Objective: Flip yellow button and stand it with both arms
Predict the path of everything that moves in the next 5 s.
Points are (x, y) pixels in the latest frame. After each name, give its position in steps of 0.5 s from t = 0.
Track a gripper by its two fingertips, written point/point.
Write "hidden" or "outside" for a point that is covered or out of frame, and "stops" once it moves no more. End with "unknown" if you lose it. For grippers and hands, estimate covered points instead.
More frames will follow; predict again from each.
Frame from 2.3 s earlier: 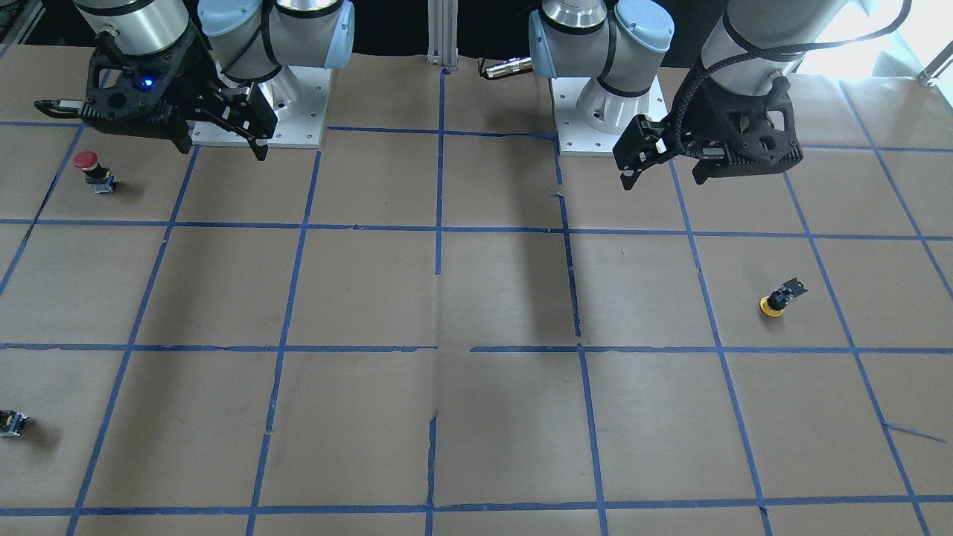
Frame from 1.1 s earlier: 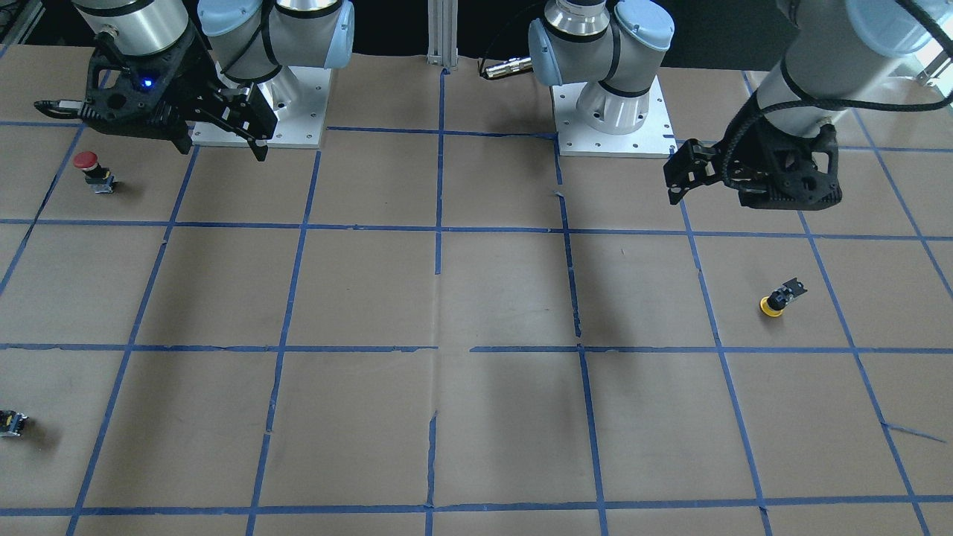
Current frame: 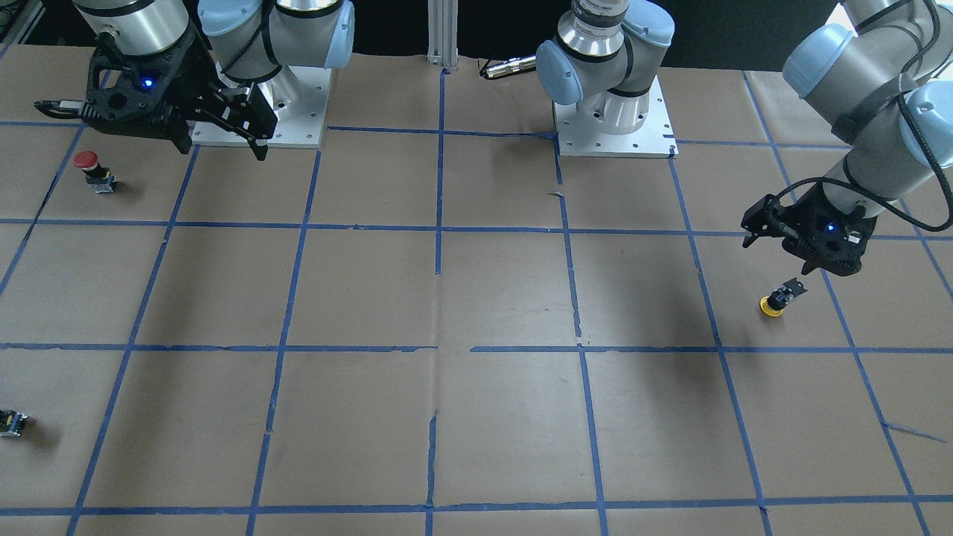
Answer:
yellow push button: (782, 298) (782, 298) (782, 298) (780, 297) (776, 297) (769, 295) (681, 267) (593, 238) (540, 206) (493, 174) (461, 152)
robot's left gripper: (798, 268)/(744, 244) (815, 286)/(766, 256) (820, 299)/(776, 265) (809, 306)/(770, 271) (795, 300)/(775, 281) (785, 295)/(771, 282) (704, 268)/(690, 254) (602, 238)/(591, 220) (551, 210)/(546, 189) (496, 176)/(496, 152) (477, 159)/(480, 134)
robot's right gripper: (261, 156)/(192, 150) (262, 156)/(193, 149) (263, 158)/(194, 152) (264, 159)/(195, 153) (263, 163)/(195, 156) (260, 173)/(193, 164) (250, 189)/(191, 173) (296, 214)/(264, 188) (338, 211)/(329, 176) (382, 220)/(374, 183) (412, 209)/(404, 172)

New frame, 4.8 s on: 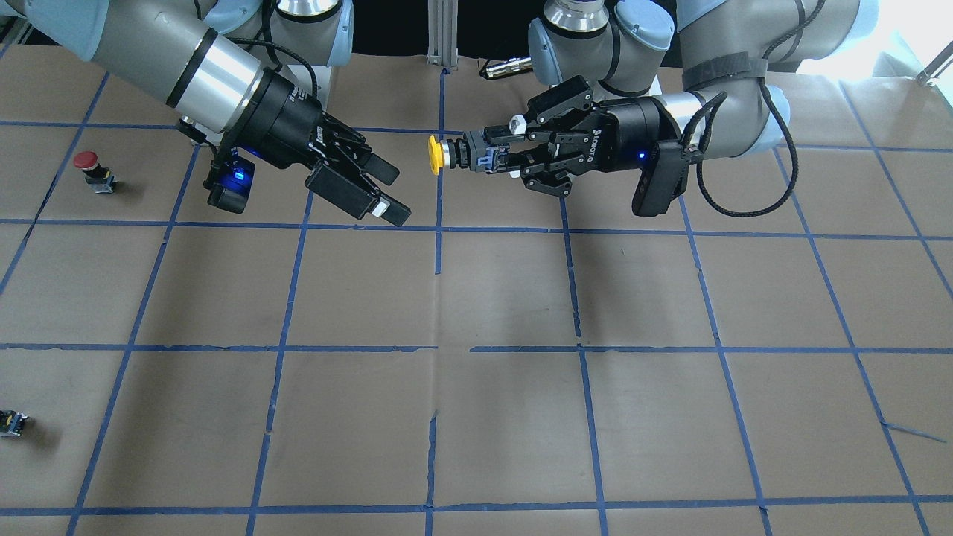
yellow push button: (463, 153) (458, 150) (456, 149) (456, 149) (450, 151) (442, 154) (418, 165) (336, 206) (253, 241) (171, 262) (120, 271)
robot's left gripper: (481, 162)/(483, 137) (474, 158)/(477, 133) (473, 159)/(476, 133) (473, 159)/(476, 133) (473, 156)/(476, 131) (473, 159)/(477, 124) (481, 168)/(485, 100) (489, 167)/(478, 110) (532, 194)/(499, 151) (597, 213)/(546, 186) (653, 217)/(587, 203)
robot's right gripper: (407, 215)/(398, 177) (415, 194)/(410, 156) (424, 168)/(419, 133) (441, 166)/(432, 133) (444, 165)/(438, 144) (441, 163)/(438, 147) (399, 185)/(398, 170) (313, 234)/(309, 221) (253, 250)/(236, 240) (168, 272)/(145, 265) (92, 279)/(64, 275)

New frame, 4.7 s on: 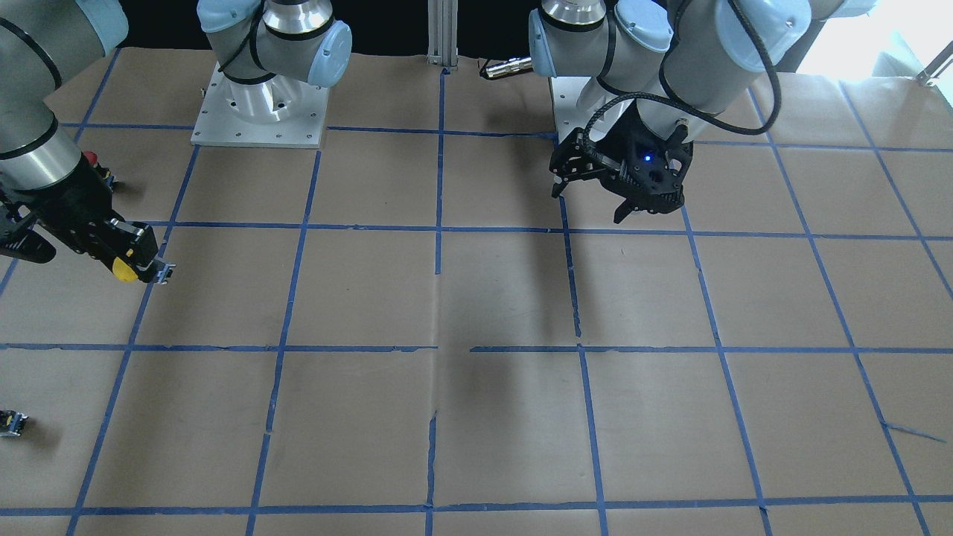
yellow push button: (141, 270) (108, 271) (76, 273) (43, 275) (48, 280) (54, 285) (57, 288) stops
robot's left gripper: (618, 219)/(561, 197) (671, 208)/(602, 199) (692, 204)/(623, 204) (693, 205)/(625, 205) (693, 205)/(625, 206) (692, 204)/(624, 205) (690, 207)/(623, 208) stops
robot's right gripper: (143, 278)/(118, 273) (62, 275)/(34, 271) (51, 281)/(24, 278) (50, 279)/(24, 276) (60, 285)/(35, 285) (63, 287)/(38, 288) (65, 290)/(41, 291) (63, 290)/(39, 291) (67, 292)/(43, 293) (71, 283)/(27, 284) (59, 260)/(8, 255)

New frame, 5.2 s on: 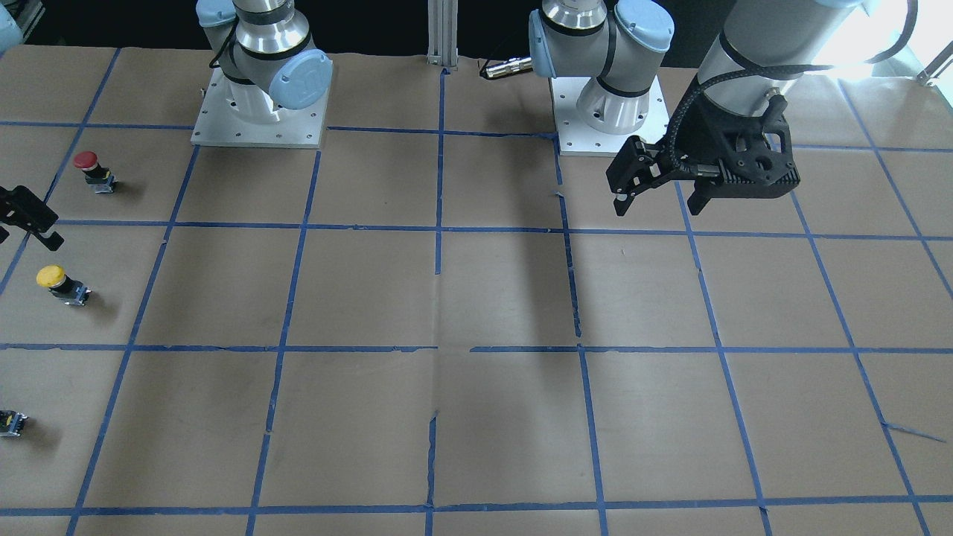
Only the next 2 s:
robot's right gripper: (56, 248)/(6, 242) (60, 235)/(2, 224) (105, 210)/(36, 196) (227, 193)/(158, 182) (265, 168)/(198, 159)

